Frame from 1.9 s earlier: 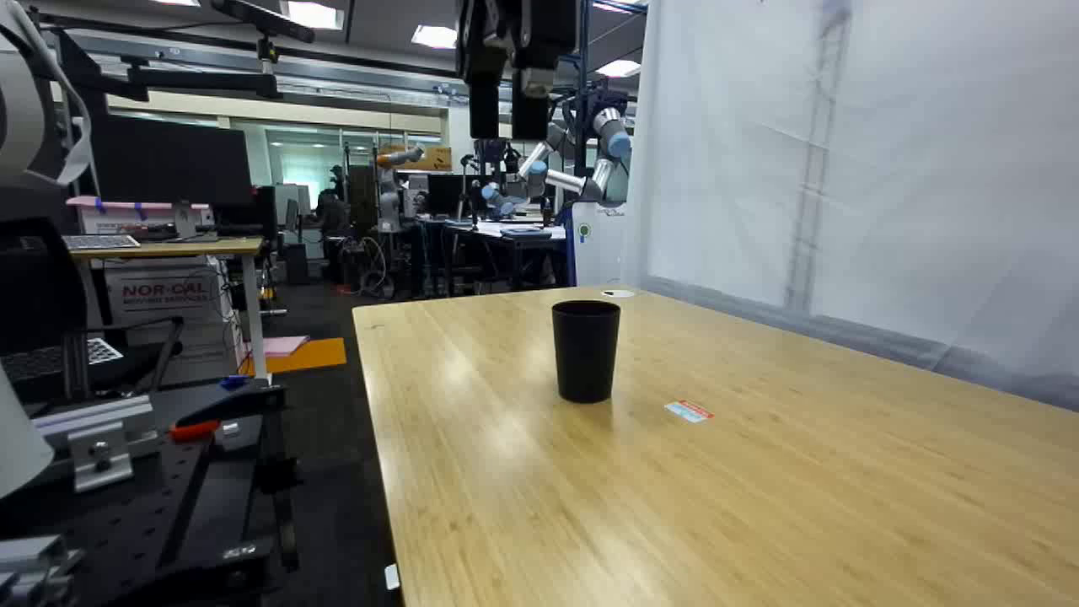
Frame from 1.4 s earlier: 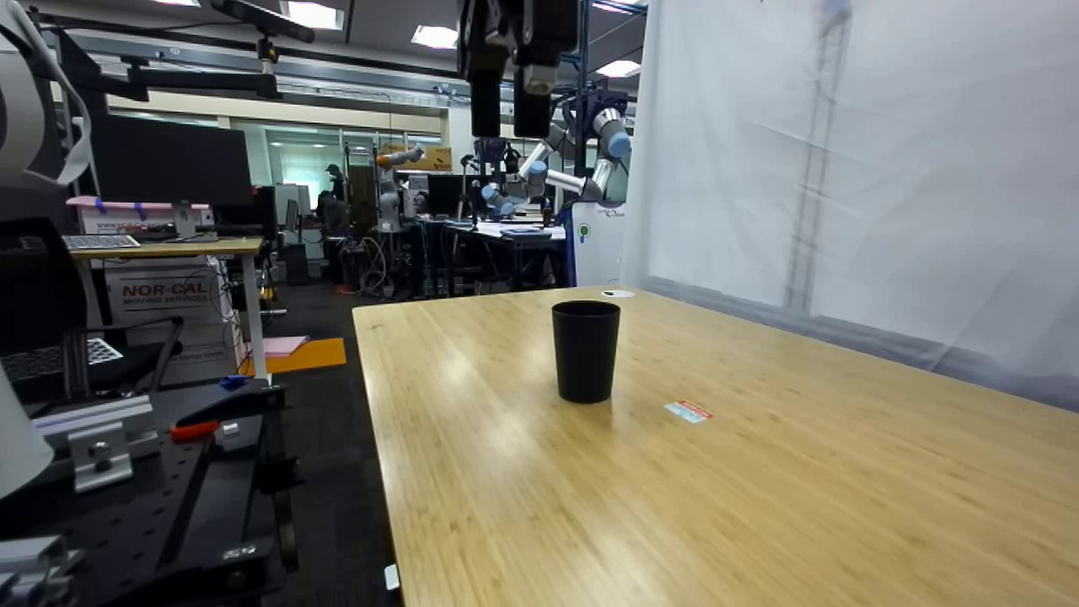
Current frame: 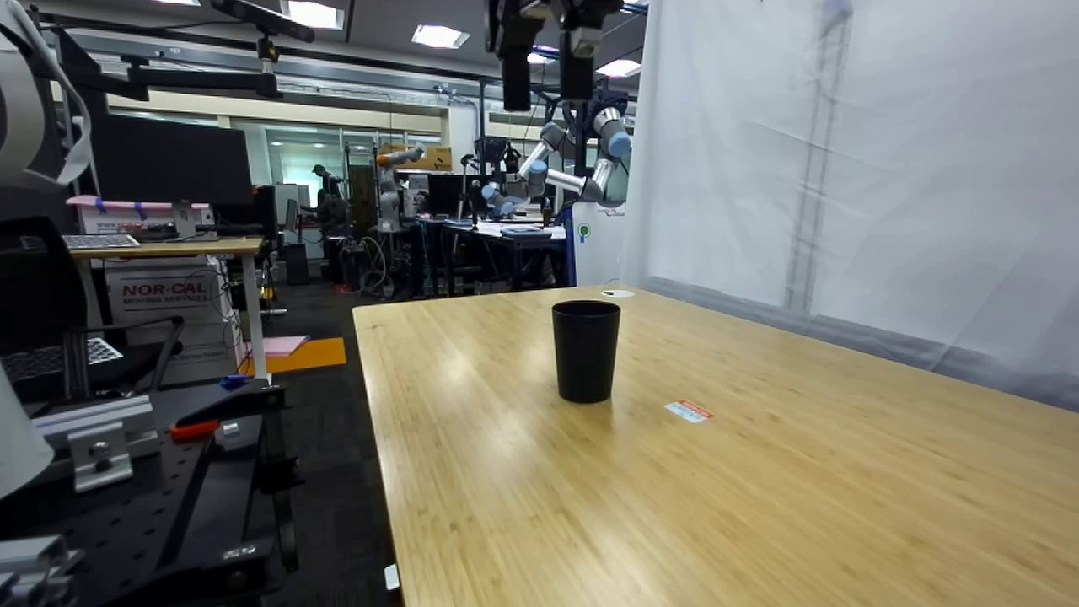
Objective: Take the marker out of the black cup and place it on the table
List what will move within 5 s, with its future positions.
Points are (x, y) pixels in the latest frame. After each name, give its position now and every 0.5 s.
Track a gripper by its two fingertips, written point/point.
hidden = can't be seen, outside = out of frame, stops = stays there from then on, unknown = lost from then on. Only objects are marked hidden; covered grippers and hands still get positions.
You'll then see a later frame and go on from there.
gripper: (577, 101)/(518, 112) (640, 140)/(564, 154) (657, 190)/(584, 202) (623, 208)/(559, 219) (612, 237)/(545, 249) (601, 259)/(535, 269) (604, 273)/(548, 279) (612, 307)/(588, 309) (640, 285)/(598, 293) (688, 192)/(627, 216) (647, 198)/(589, 214)

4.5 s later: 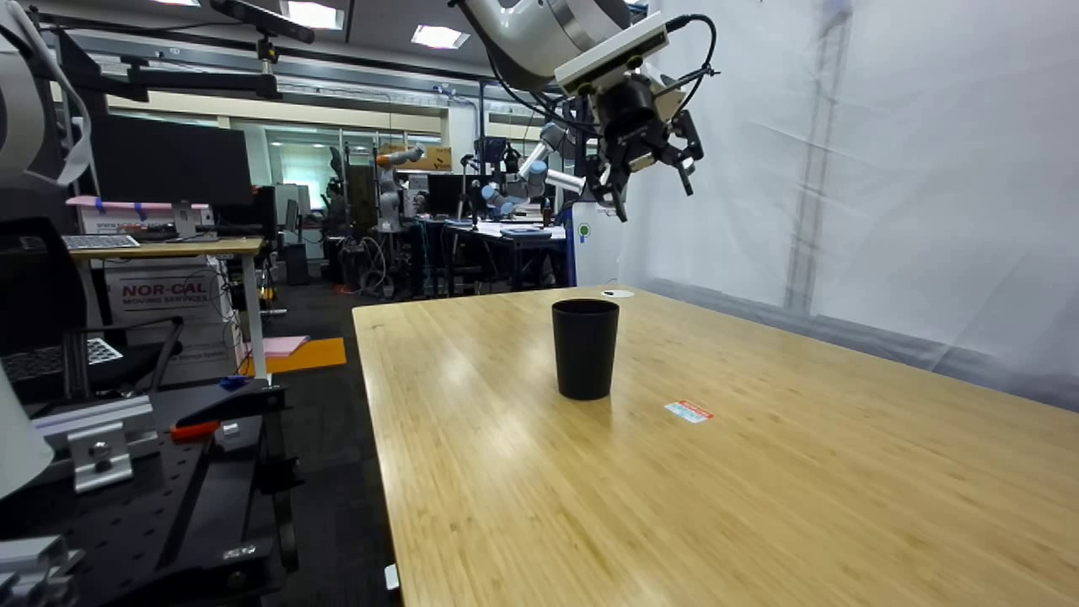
gripper: (687, 192)/(626, 217) (644, 196)/(585, 212) (608, 197)/(544, 203) (605, 201)/(539, 207) (602, 222)/(537, 225) (604, 236)/(539, 238) (598, 259)/(534, 258) (592, 270)/(528, 267) (576, 291)/(530, 287) (571, 296)/(529, 292) (593, 295)/(559, 294)

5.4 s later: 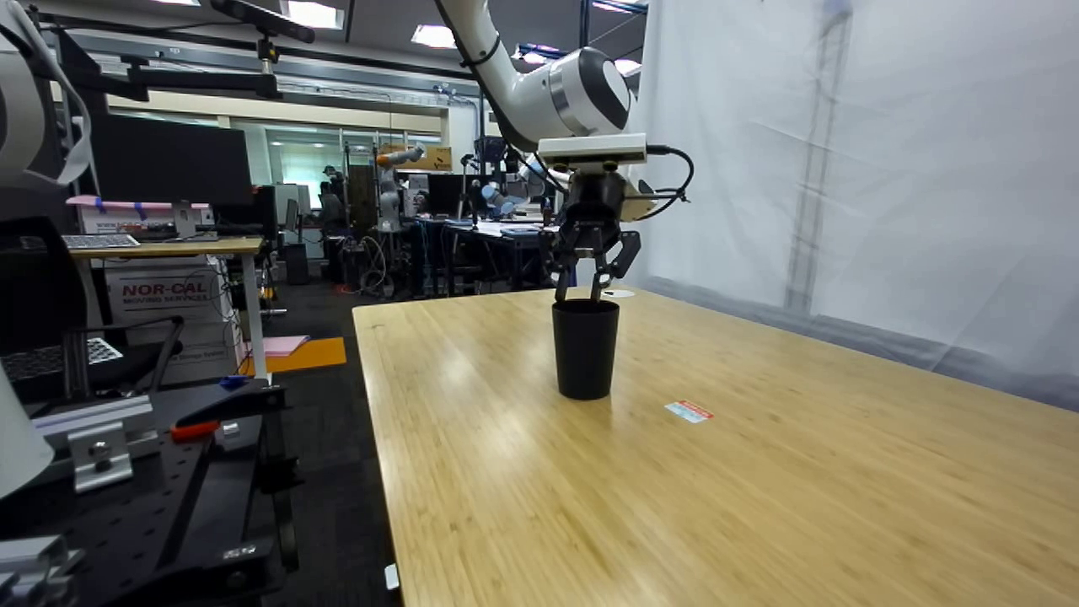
black and white marker: hidden hidden hidden hidden hidden hidden hidden hidden (599, 324) (613, 300) (633, 268)
gripper: (593, 304)/(561, 302) (592, 306)/(563, 304) (589, 311)/(565, 308) (593, 320)/(556, 315) (587, 322)/(563, 318) (600, 322)/(553, 316) (596, 336)/(559, 330) (584, 338)/(569, 336) (599, 312)/(585, 311) (612, 240)/(597, 240) (627, 221)/(611, 223)

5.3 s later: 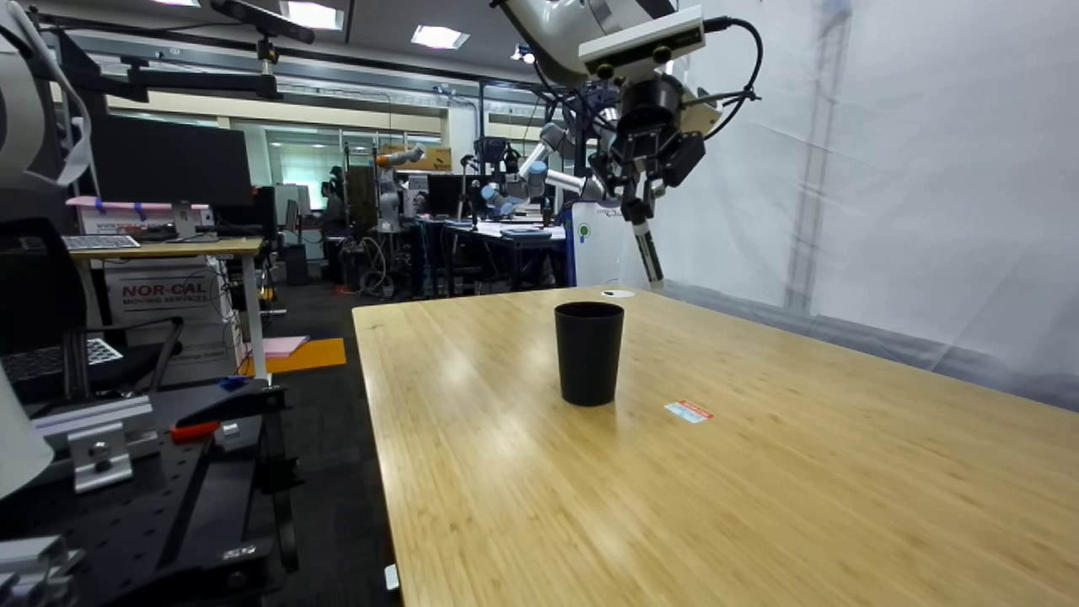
black and white marker: (646, 246) (676, 276) (706, 315) (705, 342) (706, 363) (707, 373) (703, 377) (696, 390) (690, 418) stops
gripper: (648, 214)/(631, 217) (676, 247)/(660, 248) (702, 293)/(686, 292) (702, 332)/(686, 329) (700, 358)/(686, 353) (702, 373)/(687, 367) (691, 375)/(677, 370) (697, 381)/(675, 373) (718, 384)/(658, 362) (724, 378)/(653, 352) (720, 373)/(648, 347)

